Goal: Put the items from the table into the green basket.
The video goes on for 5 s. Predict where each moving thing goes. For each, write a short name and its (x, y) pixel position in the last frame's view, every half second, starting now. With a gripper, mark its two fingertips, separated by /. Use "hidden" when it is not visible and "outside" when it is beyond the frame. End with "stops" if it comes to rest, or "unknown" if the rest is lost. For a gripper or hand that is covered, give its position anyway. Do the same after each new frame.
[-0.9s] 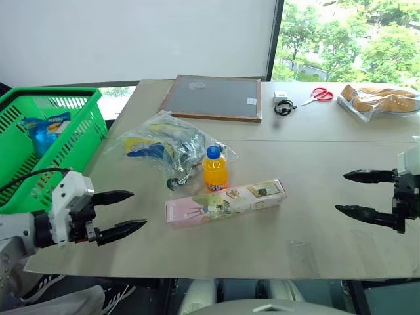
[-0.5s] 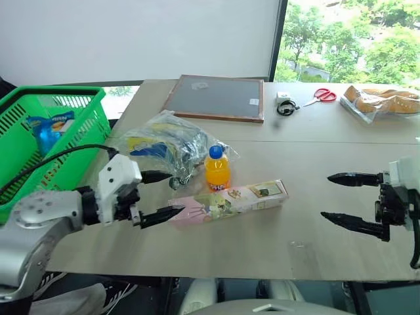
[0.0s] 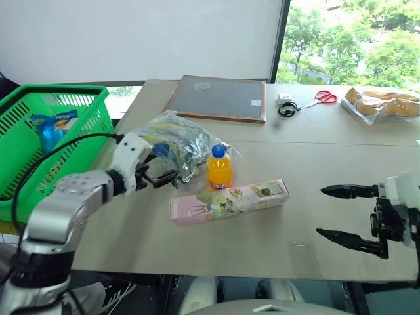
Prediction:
clear plastic bag with yellow and blue label: (177, 147) (174, 146) (165, 130) (139, 109) (137, 120) (142, 126) (146, 125) (150, 124) (147, 125) (141, 127) (151, 123)
orange soda bottle: (219, 169) (216, 169) (213, 170) (210, 171) (206, 172) (206, 171) (208, 171) (210, 170) (208, 171) (117, 88) (31, 92)
long pink box: (229, 202) (227, 202) (224, 203) (221, 204) (217, 204) (217, 204) (219, 204) (221, 203) (220, 203) (216, 204) (223, 203)
left gripper: (161, 153)/(179, 171) (172, 152)/(185, 162) (161, 129)/(171, 134) (145, 102)/(154, 106) (153, 116)/(168, 124) (162, 140)/(179, 153) (180, 150)/(197, 168) (197, 160)/(214, 182) (206, 167)/(219, 185) (121, 98)/(136, 98) (38, 102)/(51, 100)
right gripper: (320, 190)/(316, 230) (312, 158)/(302, 202) (307, 146)/(293, 190) (304, 145)/(289, 188) (301, 147)/(286, 188) (300, 149)/(286, 190) (302, 155)/(289, 196) (305, 162)/(293, 202) (306, 168)/(295, 209) (282, 150)/(271, 195) (244, 110)/(230, 151)

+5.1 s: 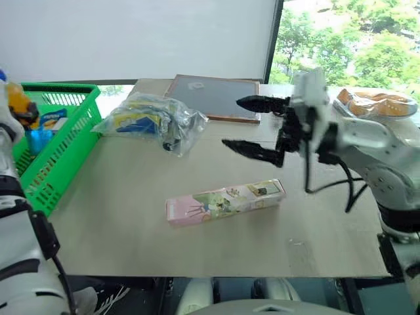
clear plastic bag with yellow and blue label: (154, 121) (139, 122) (146, 121) (148, 123) (145, 124) (142, 125) (140, 126) (140, 126) (154, 121) (157, 119) (145, 120)
orange soda bottle: (16, 98) (20, 110) (2, 176) hidden hidden hidden hidden hidden hidden hidden hidden
long pink box: (225, 203) (218, 205) (220, 203) (219, 203) (218, 203) (216, 203) (213, 198) (201, 172) (136, 114) (31, 81) (24, 129)
left gripper: (23, 107)/(35, 106) (28, 120)/(41, 122) (5, 131)/(21, 142) (134, 127)/(154, 143) (159, 157)/(176, 175) (185, 187)/(198, 206) (199, 200)/(210, 219) (189, 176)/(201, 189) (131, 128)/(142, 133) (29, 103)/(41, 105) (4, 107)/(21, 110)
right gripper: (236, 102)/(221, 141) (181, 94)/(167, 126) (157, 85)/(145, 127) (228, 108)/(218, 143) (256, 137)/(248, 174) (285, 166)/(277, 204) (297, 180)/(290, 219) (273, 160)/(265, 198) (222, 116)/(210, 150) (178, 80)/(160, 114) (170, 72)/(150, 108)

